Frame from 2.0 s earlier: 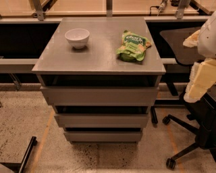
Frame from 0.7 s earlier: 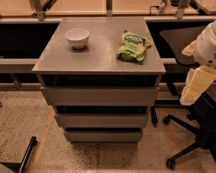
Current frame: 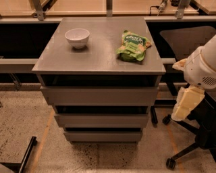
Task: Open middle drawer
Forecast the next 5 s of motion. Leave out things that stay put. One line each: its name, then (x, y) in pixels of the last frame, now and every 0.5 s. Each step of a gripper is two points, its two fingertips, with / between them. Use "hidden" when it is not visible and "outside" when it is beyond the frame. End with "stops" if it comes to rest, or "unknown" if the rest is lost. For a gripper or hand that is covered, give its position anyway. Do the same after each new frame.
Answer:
robot gripper: (173, 66)/(176, 118) (163, 77)/(164, 126) (153, 86)/(153, 131) (151, 89)/(150, 131) (150, 92)/(146, 132) (145, 96)/(141, 133) (141, 103)/(137, 138) (138, 108)/(135, 142) (136, 112)/(134, 145) (134, 112)/(132, 142) (134, 110)/(131, 139)

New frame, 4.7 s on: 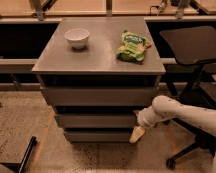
gray drawer: (102, 118) (102, 118) (102, 118) (102, 119) (101, 121) (101, 123) (101, 125) (101, 124) (101, 126) (101, 130) (101, 132)
robot gripper: (134, 111)/(132, 141) (133, 110)/(131, 138) (134, 110)/(130, 137) (134, 112)/(129, 134) (133, 115)/(130, 127) (131, 120)/(130, 130) (131, 123)/(130, 132) (130, 123)/(129, 132) (132, 126)/(129, 142) (136, 128)/(130, 152) (138, 132)/(133, 157)

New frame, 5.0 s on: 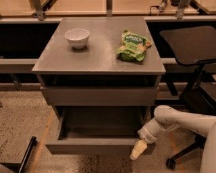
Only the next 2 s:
robot gripper: (138, 132)/(133, 157) (137, 134)/(132, 158) (137, 137)/(132, 162) (138, 141)/(132, 165) (139, 143)/(133, 167)

